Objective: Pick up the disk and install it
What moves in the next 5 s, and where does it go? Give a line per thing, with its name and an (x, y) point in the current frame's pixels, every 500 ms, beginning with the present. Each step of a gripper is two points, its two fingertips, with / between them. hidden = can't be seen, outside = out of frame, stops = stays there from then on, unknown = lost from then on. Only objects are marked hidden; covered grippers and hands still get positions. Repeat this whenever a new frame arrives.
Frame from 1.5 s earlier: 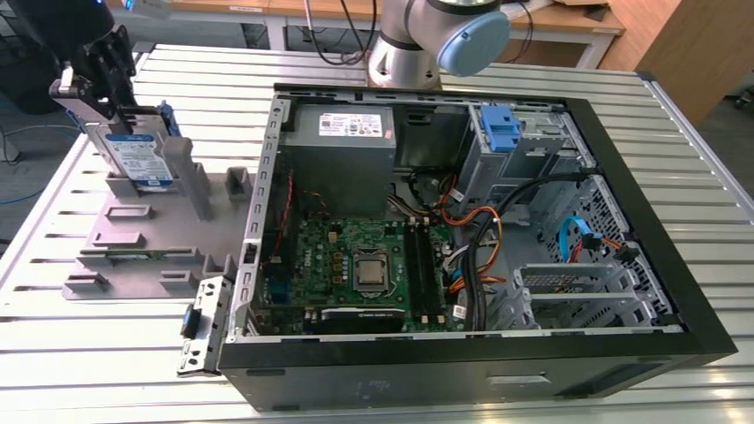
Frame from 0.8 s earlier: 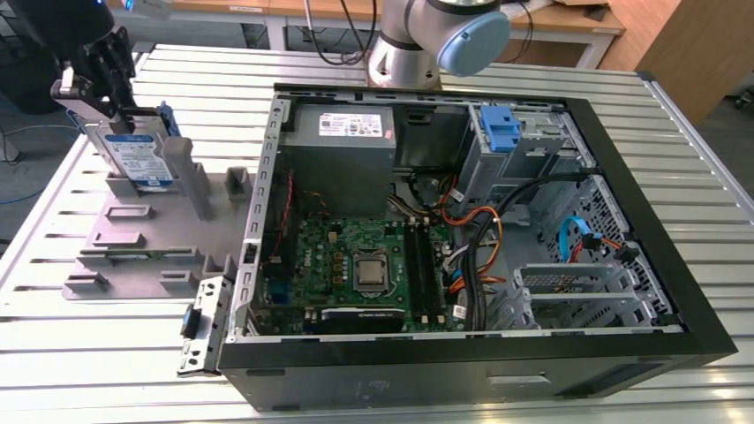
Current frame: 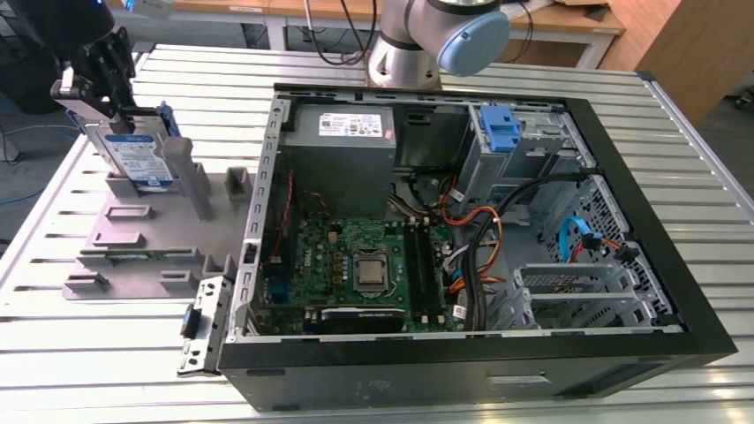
black two-finger gripper: (123, 132)/(128, 121) (121, 130)/(127, 120) (120, 129)/(126, 118) (120, 128)/(126, 118) (120, 128)/(126, 118) (120, 128)/(126, 118) (120, 127)/(126, 117) (118, 123)/(124, 112) (115, 119)/(121, 108) stops

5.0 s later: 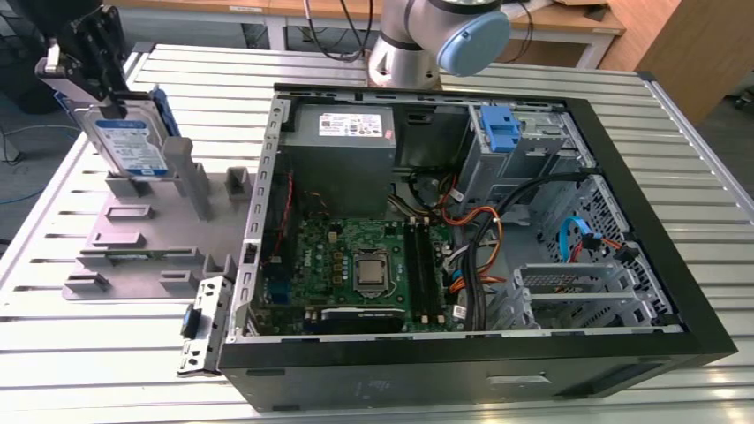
hard disk in blue caddy: (130, 139) (128, 138) (128, 137) (127, 137) (127, 136) (126, 134) (126, 134) (125, 133) (125, 132) (124, 129) (122, 125)
black two-finger gripper: (114, 117)/(120, 106) (113, 115)/(119, 105) (113, 115)/(119, 104) (112, 114)/(118, 104) (111, 113)/(117, 103) (111, 112)/(117, 102) (110, 111)/(116, 100) (109, 110)/(115, 99) (109, 109)/(115, 98) (107, 106)/(113, 95) (105, 101)/(111, 91)

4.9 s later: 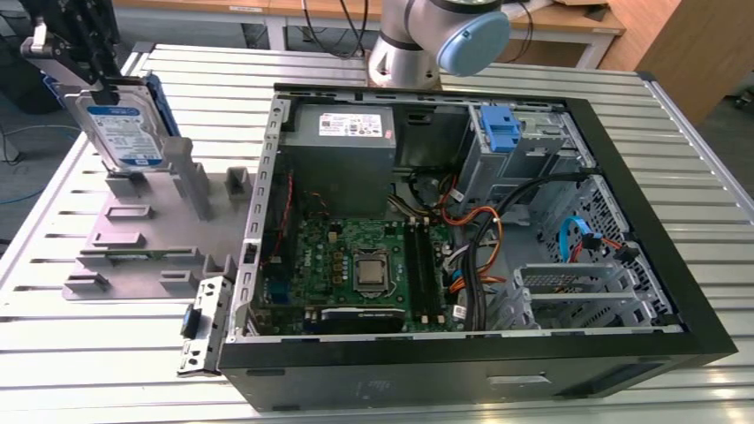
hard disk in blue caddy: (123, 126) (120, 122) (119, 119) (119, 119) (118, 117) (116, 114) (113, 107) (109, 99) (106, 92) (104, 88) (103, 85)
black two-finger gripper: (106, 102)/(112, 92) (103, 97)/(109, 87) (101, 95)/(107, 84) (100, 94)/(106, 84) (99, 93)/(105, 82) (97, 88)/(103, 78) (92, 80)/(98, 69) (87, 71)/(94, 60) (82, 62)/(89, 51) (80, 57)/(87, 47) (78, 54)/(85, 44)

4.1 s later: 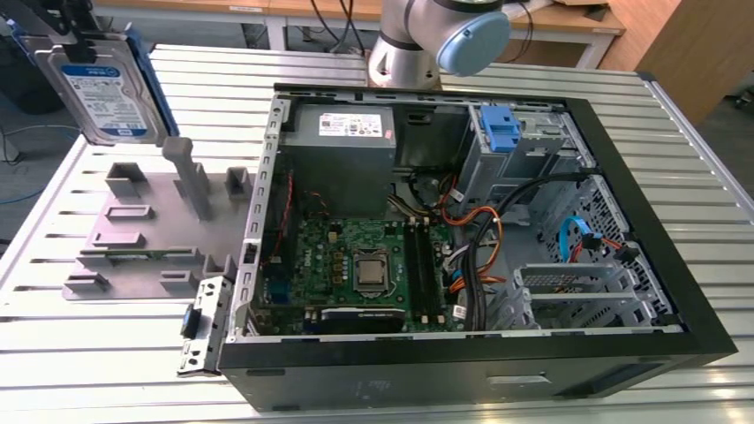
hard disk in blue caddy: (105, 91) (104, 88) (102, 85) (101, 82) (100, 79) (99, 76) (98, 75) (95, 69) (91, 62) (87, 54) (84, 47)
black two-finger gripper: (81, 60)/(88, 49) (79, 57)/(86, 46) (77, 54)/(84, 43) (75, 50)/(82, 40) (73, 47)/(81, 37) (72, 44)/(79, 34) (71, 43)/(78, 32) (67, 36)/(74, 25) (61, 27)/(70, 17) (56, 19)/(65, 8) (52, 9)/(60, 1)

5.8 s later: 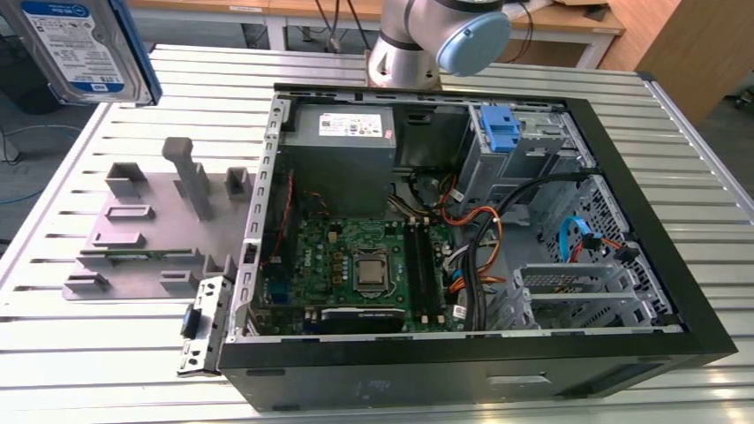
hard disk in blue caddy: (79, 35) (77, 33) (76, 30) (74, 27) (73, 24) (71, 21) (71, 19) (70, 16) (69, 14) (70, 12) (78, 12)

